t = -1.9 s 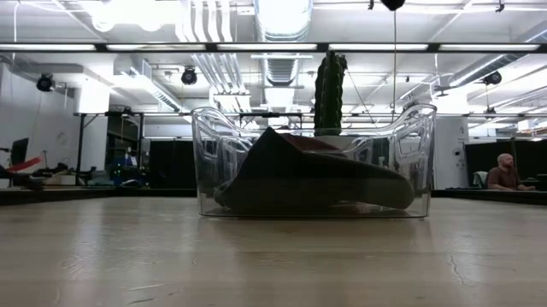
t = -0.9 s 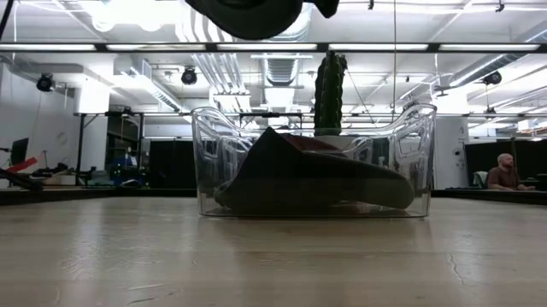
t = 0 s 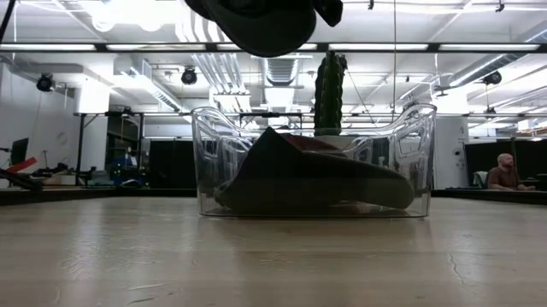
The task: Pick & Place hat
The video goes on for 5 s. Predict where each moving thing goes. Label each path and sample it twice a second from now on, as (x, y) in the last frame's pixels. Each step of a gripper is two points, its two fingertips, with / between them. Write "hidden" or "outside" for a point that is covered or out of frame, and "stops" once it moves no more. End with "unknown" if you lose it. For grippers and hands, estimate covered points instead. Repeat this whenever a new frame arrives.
dark fabric hat: (259, 14) (284, 18) (303, 33) (301, 96) (303, 125) (297, 136) (296, 142) (295, 147) stops
robot's left gripper: outside (182, 4)/(185, 2) (150, 14)/(151, 12) (110, 40)/(111, 40) (98, 63)/(99, 63) (98, 63)/(99, 64) (98, 63)/(99, 64) (98, 64)/(99, 64) (102, 62)/(103, 63) (102, 62)/(103, 63) (117, 3)/(118, 2)
robot's right gripper: (283, 9)/(283, 9) (320, 35)/(320, 36) (341, 32)/(341, 32) (325, 88)/(325, 89) (323, 115)/(323, 116) (324, 117)/(320, 122) (341, 111)/(332, 119) (282, 94)/(280, 96) (289, 127)/(289, 127) (301, 112)/(301, 112) (316, 28)/(316, 28)

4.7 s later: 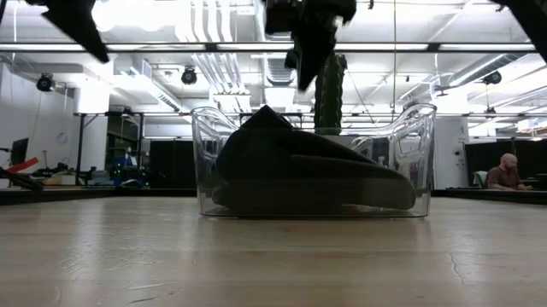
robot's left gripper: (103, 60)/(103, 61) outside (95, 9)/(93, 3) (169, 40)/(168, 35) (142, 38)/(140, 33) (136, 44)/(134, 40) (136, 78)/(135, 75) (136, 76)/(135, 73) (135, 86)/(134, 84) (135, 96)/(134, 94) (135, 97)/(134, 94)
robot's right gripper: (304, 94)/(304, 94) outside outside outside outside outside (440, 37)/(440, 37) (442, 50)/(442, 50) (441, 66)/(441, 66) stops

